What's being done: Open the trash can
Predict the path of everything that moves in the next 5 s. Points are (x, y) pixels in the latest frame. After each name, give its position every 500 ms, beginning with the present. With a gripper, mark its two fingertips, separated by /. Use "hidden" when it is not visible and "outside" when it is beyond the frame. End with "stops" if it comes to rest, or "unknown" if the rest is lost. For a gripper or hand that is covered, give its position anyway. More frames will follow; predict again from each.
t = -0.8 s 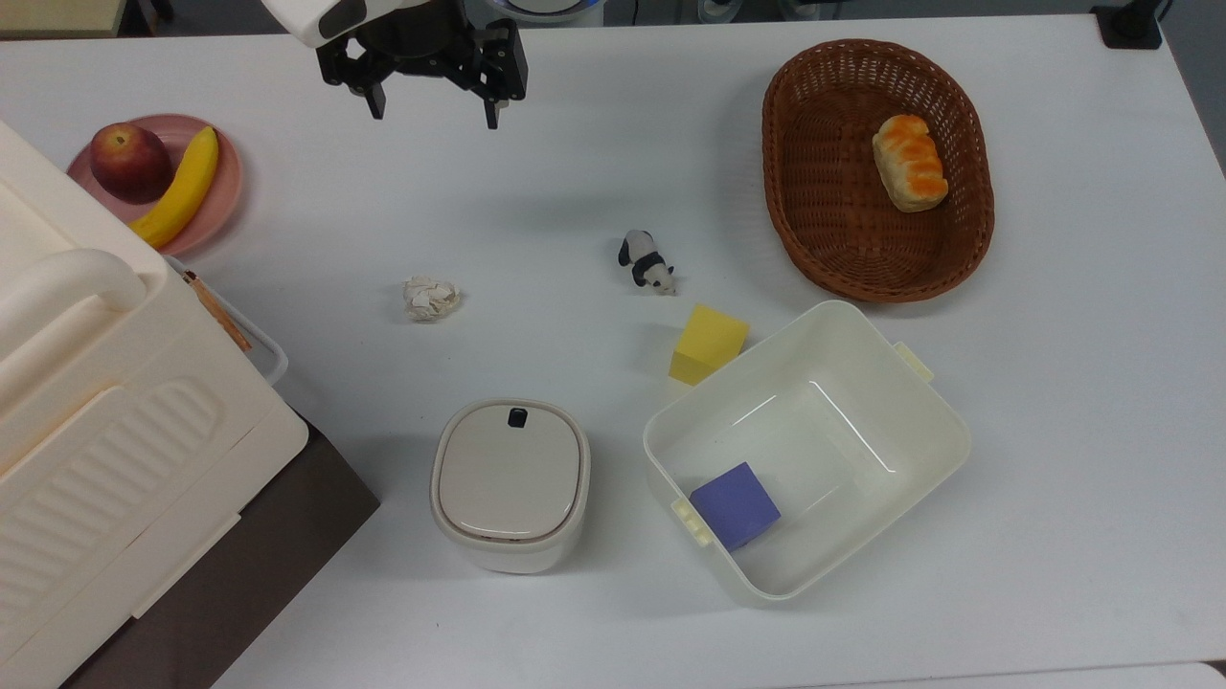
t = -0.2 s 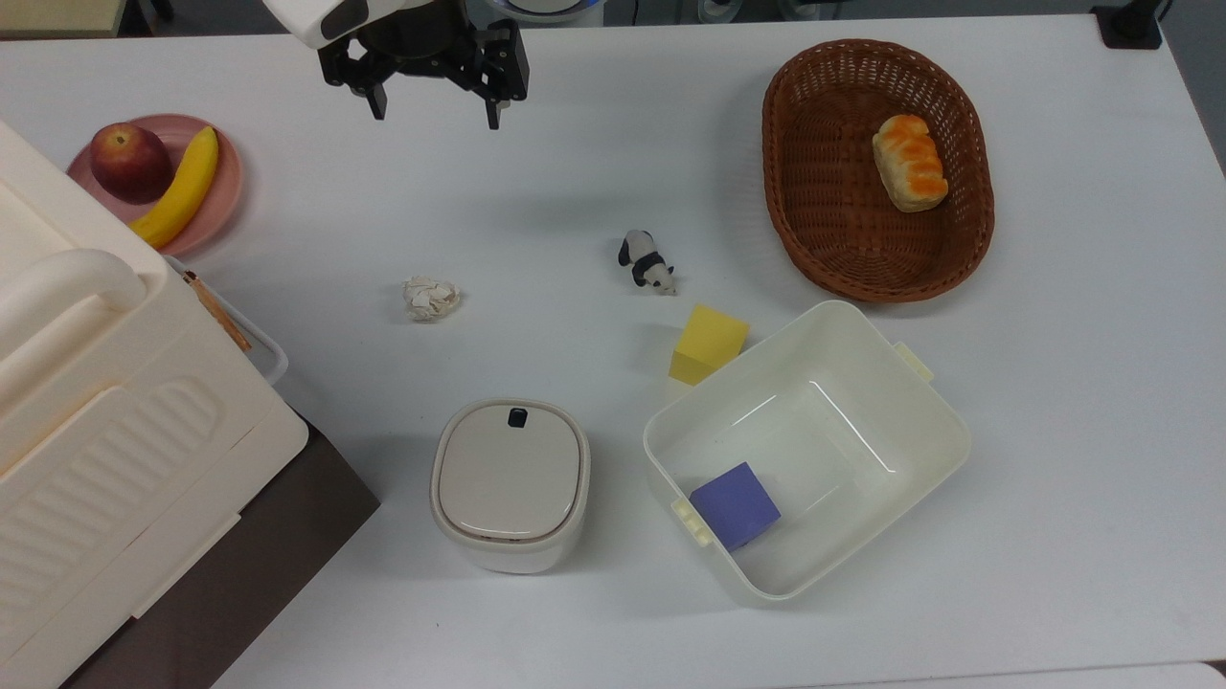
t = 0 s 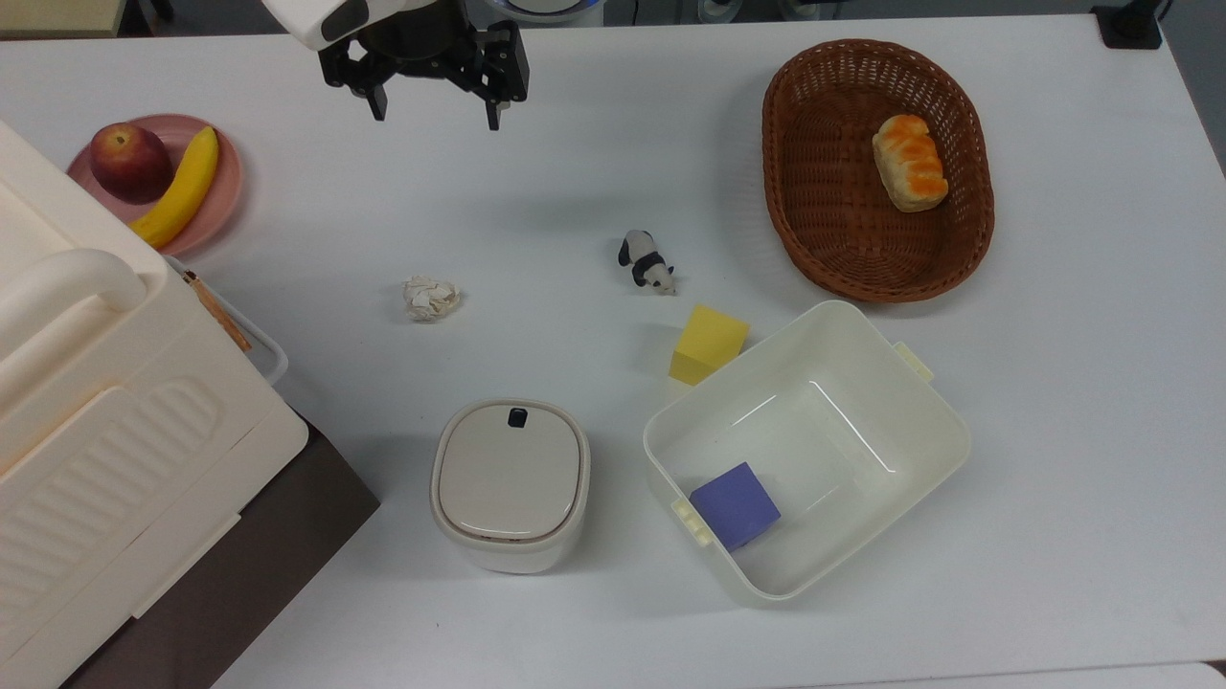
gripper: (387, 113)/(490, 122) (389, 119)/(491, 128) (393, 128)/(494, 132) (377, 177)/(473, 181) (387, 219)/(477, 219) (370, 237)/(460, 238) (384, 283)/(460, 288) (492, 366)/(534, 369) (537, 429)/(559, 430) (530, 444)/(550, 445) (506, 435)/(526, 436)

